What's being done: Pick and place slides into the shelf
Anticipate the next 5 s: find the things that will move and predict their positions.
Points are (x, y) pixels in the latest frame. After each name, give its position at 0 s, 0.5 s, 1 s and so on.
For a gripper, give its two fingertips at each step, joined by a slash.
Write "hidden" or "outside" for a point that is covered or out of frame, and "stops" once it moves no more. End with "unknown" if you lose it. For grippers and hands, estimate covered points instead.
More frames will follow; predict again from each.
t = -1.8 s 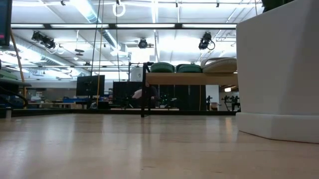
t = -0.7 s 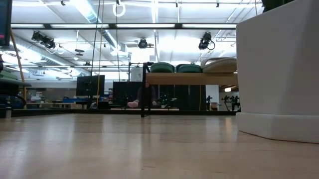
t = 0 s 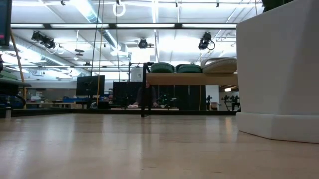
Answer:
beige slide sandal: hidden hidden hidden hidden (230, 11) (237, 18) (241, 26) (246, 38) (247, 43) stops
robot's right gripper: outside outside outside outside outside outside (246, 6)/(245, 6) (251, 29)/(250, 28) (247, 39)/(246, 37) stops

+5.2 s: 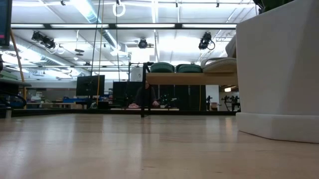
beige slide sandal: (246, 44) (246, 46) (247, 51) (247, 55) (247, 57) (247, 56) (246, 54) (245, 52) (245, 53) (245, 56) (245, 59)
robot's right gripper: (248, 39)/(247, 38) (246, 40)/(245, 39) (251, 45)/(248, 43) (255, 49)/(250, 45) (258, 50)/(252, 47) (255, 48)/(253, 47) (251, 45)/(250, 44) (249, 44)/(248, 43) (248, 46)/(247, 44) (251, 55)/(249, 53) (258, 59)/(251, 56)

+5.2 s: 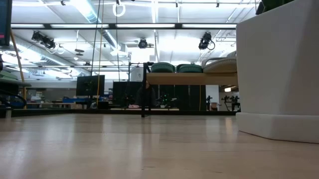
robot's right gripper: (260, 59)/(252, 55) (266, 57)/(256, 54) (268, 60)/(256, 58) (262, 58)/(253, 56) (260, 56)/(253, 55) (257, 50)/(247, 49) (252, 28)/(251, 27) (259, 53)/(259, 53) (254, 55)/(254, 55) (253, 57)/(253, 57) (252, 58)/(252, 58)

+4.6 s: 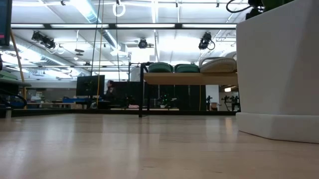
robot's right gripper: (253, 57)/(253, 57) (252, 58)/(252, 58) (259, 57)/(258, 58) (260, 46)/(258, 47) (256, 42)/(248, 40) (248, 44)/(241, 40) (251, 51)/(244, 47) (244, 56)/(240, 52) (242, 54)/(242, 54) (243, 48)/(243, 48) (242, 44)/(242, 44)

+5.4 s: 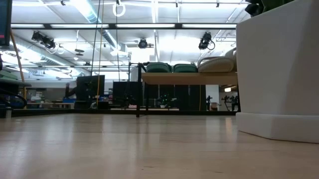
beige slide sandal: (244, 58) (245, 59) (245, 61) (245, 62) (245, 62) (245, 62) (245, 62) (243, 61) (238, 60) (238, 62) (239, 63)
beige slide sandal: (216, 65) (216, 65) (216, 65) (216, 65) (216, 65) (216, 65) (216, 65) (213, 65) (205, 64) stops
robot's left gripper: outside outside outside outside outside outside outside outside outside outside (156, 11)/(150, 4)
robot's right gripper: (244, 44)/(244, 44) (247, 45)/(247, 45) (245, 46)/(245, 46) (246, 51)/(245, 50) (243, 50)/(241, 48) (247, 35)/(247, 33) (258, 46)/(258, 46) (253, 64)/(253, 64) (250, 61)/(250, 61) (254, 60)/(254, 60) (244, 30)/(244, 30)

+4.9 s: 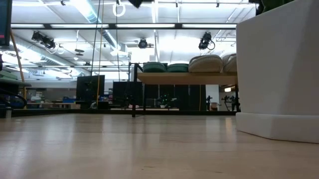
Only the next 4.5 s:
robot's left gripper: outside (161, 32)/(158, 30) (164, 24)/(164, 24) (171, 30)/(171, 30) (135, 36)/(135, 36) (109, 39)/(109, 39) (102, 35)/(102, 35) (93, 29)/(93, 28) (86, 31)/(86, 31) (85, 36)/(85, 36)
robot's right gripper: (246, 38)/(246, 38) outside (280, 14)/(279, 14) (298, 16)/(298, 17) (292, 36)/(292, 36) (293, 35)/(293, 35) (303, 25)/(303, 25) stops

